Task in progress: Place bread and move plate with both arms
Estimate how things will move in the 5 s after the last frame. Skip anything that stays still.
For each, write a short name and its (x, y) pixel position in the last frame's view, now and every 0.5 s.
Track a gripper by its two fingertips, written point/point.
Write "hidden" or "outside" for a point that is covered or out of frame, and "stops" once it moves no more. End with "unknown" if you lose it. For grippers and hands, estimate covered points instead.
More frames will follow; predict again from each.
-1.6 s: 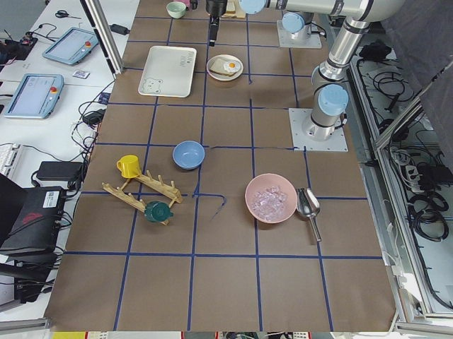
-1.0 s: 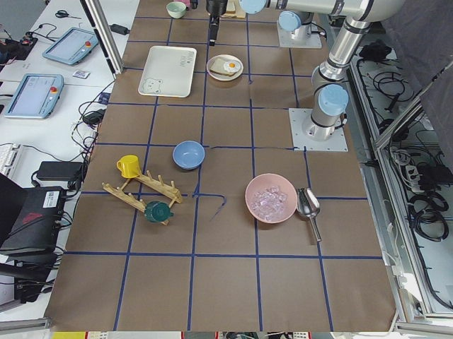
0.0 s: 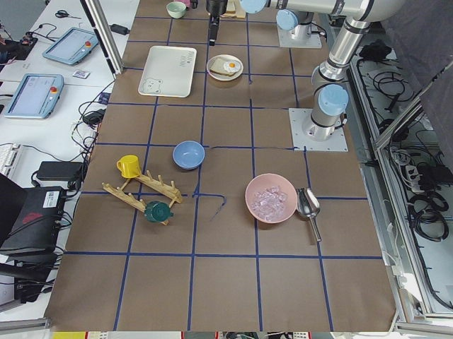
robot's right gripper: outside outside outside outside outside outside outside outside outside (209, 4)/(209, 4) (216, 36)/(215, 36)

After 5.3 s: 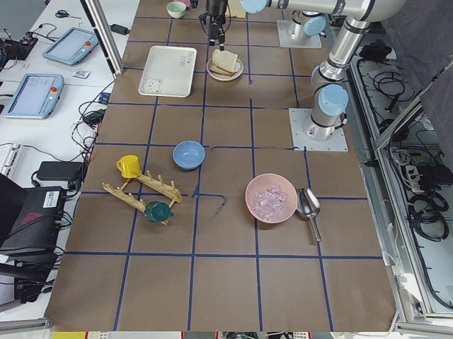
robot's left gripper: (211, 46)/(212, 32) (211, 46)/(212, 32) (211, 46)/(212, 32) (211, 46)/(212, 32) (211, 47)/(211, 33) (211, 48)/(209, 34) (218, 55)/(212, 43) (219, 66)/(214, 54) (224, 80)/(222, 68) (226, 84)/(226, 74) (226, 82)/(226, 79)
robot's right gripper: (221, 48)/(221, 47) (220, 49)/(219, 49) (210, 29)/(207, 23) outside outside outside outside stops

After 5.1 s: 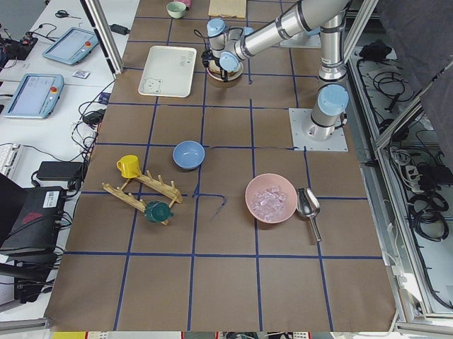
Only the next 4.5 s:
slice of bread: (222, 65) (212, 61) (201, 57) (191, 57) (181, 61) (171, 65) (167, 67) stops
cream plate with bread and fried egg: (224, 68) (214, 64) (204, 60) (194, 59) (184, 63) (175, 67) (171, 69) stops
robot's left gripper: (226, 81)/(226, 80) (223, 79)/(223, 78) (211, 73)/(211, 72) (196, 68)/(196, 67) (178, 73)/(178, 72) (173, 79)/(173, 78) (174, 78)/(173, 68) (197, 54)/(194, 39) (221, 48)/(221, 34) (226, 51)/(227, 38)

